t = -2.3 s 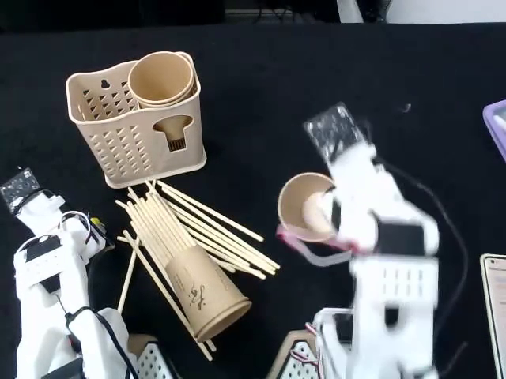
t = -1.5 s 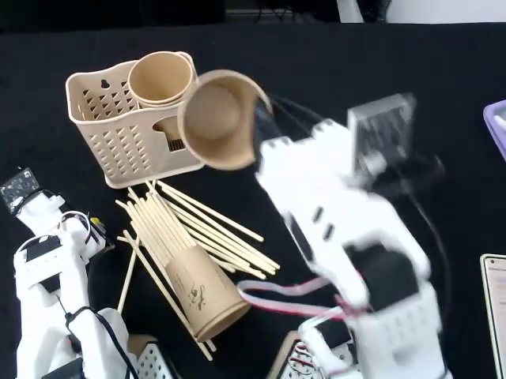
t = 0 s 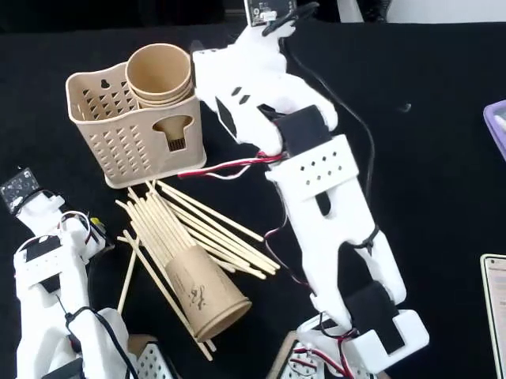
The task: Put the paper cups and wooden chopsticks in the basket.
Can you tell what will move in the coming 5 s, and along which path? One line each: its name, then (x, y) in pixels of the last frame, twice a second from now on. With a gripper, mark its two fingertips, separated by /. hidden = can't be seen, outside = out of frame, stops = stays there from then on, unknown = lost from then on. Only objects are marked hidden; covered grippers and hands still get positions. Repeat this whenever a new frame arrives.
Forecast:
brown paper cup: (206, 293) (206, 293) (206, 293) (206, 293) (202, 296) (195, 302) (188, 308) (187, 266) (192, 244) (194, 242) (183, 249)
right gripper: (195, 43)/(231, 38) (214, 163)/(244, 149) (236, 269)/(252, 247) (235, 302)/(244, 261) (224, 315)/(231, 273) (211, 324)/(216, 295) (199, 334)/(201, 318) (207, 284)/(212, 270) (232, 272)/(244, 254) (214, 256)/(235, 239) (199, 254)/(215, 237)

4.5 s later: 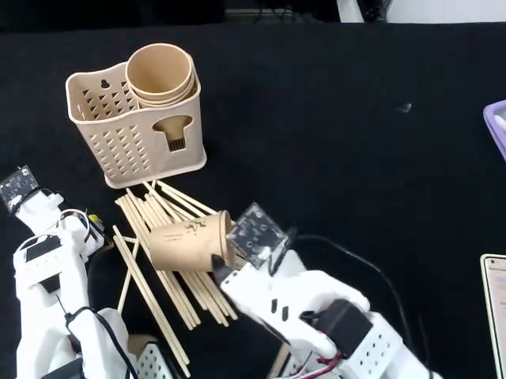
brown paper cup: (194, 242) (183, 249) (183, 246) (177, 247) (222, 218) (278, 182) (312, 146) (253, 108) (194, 70) (159, 55) (159, 71)
right gripper: (214, 256)/(235, 239) (199, 254)/(215, 237) (196, 251)/(213, 235) (180, 264)/(208, 231) (210, 240)/(235, 212) (252, 206)/(270, 188) (274, 171)/(287, 161) (222, 133)/(233, 124) (170, 95)/(179, 86) (138, 65)/(146, 57) (137, 64)/(148, 57)

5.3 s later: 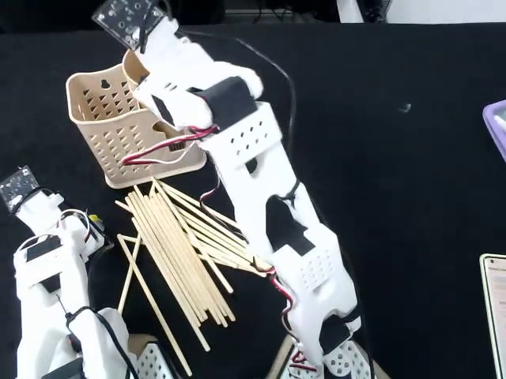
pair of wooden chopsticks: (193, 246) (193, 246) (193, 246) (193, 246) (193, 246) (194, 246) (195, 247) (195, 250) (196, 252) (193, 254) (193, 256)
pile of wooden chopsticks: (174, 265) (174, 265) (174, 265) (174, 265) (174, 265) (170, 265) (164, 268) stops
right gripper: (141, 79)/(152, 69) (159, 82)/(173, 70) (177, 84)/(194, 71) (185, 150)/(205, 131) (187, 257)/(210, 231) (191, 256)/(209, 237) (193, 252)/(207, 237) (188, 253)/(208, 234) (192, 257)/(213, 238) (191, 259)/(206, 245) (188, 261)/(202, 247)

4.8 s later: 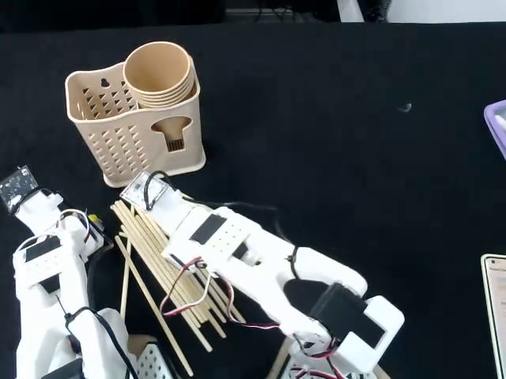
pair of wooden chopsticks: (193, 256) (193, 256) (197, 254) (202, 228) (172, 145) (110, 51) (77, 33) (79, 54) (92, 96) stops
right gripper: (188, 261)/(202, 247) (188, 261)/(202, 247) (193, 258)/(202, 249) (196, 231)/(203, 223) (162, 146)/(170, 139) (99, 47)/(111, 39) (59, 15)/(71, 9) (68, 39)/(81, 31) (106, 90)/(124, 76) (180, 207)/(202, 189) (201, 225)/(221, 206)

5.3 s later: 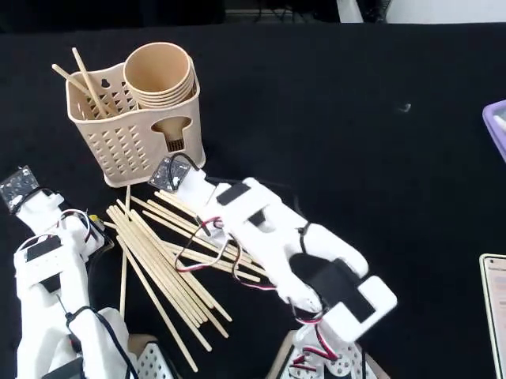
pair of wooden chopsticks: (92, 96) (92, 96) (92, 96) (92, 94) (97, 107) (110, 117) (117, 118) stops
pair of wooden chopsticks: (215, 220) (219, 216) (220, 216) (218, 216) (205, 200) (188, 175) (172, 138) (120, 77) (96, 56) (114, 89) (124, 103)
wooden chopstick: (216, 228) (227, 227) (229, 228) (227, 229) (219, 217) (217, 238) (223, 256) (221, 256) stops
right gripper: (214, 235)/(232, 216) (226, 232)/(238, 218) (227, 232)/(235, 221) (224, 230)/(231, 220) (208, 209)/(214, 199) (191, 184)/(198, 173) (175, 153)/(187, 140) (112, 77)/(126, 66) (79, 45)/(100, 32) (110, 77)/(136, 63) (178, 149)/(199, 134)

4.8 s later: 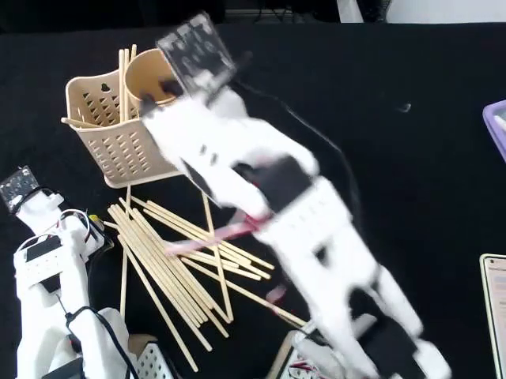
wooden chopstick: (218, 257) (217, 257) (217, 257) (216, 258) (222, 255) (236, 248) (240, 243) (244, 242) (252, 245) (259, 248) (248, 221)
small bundle of wooden chopsticks: (202, 237) (202, 237) (202, 237) (202, 237) (204, 240) (212, 244) (218, 237) (225, 234) (234, 237) (244, 240) (233, 213)
right gripper: (145, 96)/(164, 84) (198, 206)/(219, 189) (203, 253)/(223, 234) (205, 256)/(224, 238) (212, 255)/(222, 242) (221, 254)/(227, 244) (227, 248)/(234, 237) (235, 245)/(241, 235) (243, 248)/(250, 238) (252, 251)/(259, 241) (243, 226)/(249, 216)

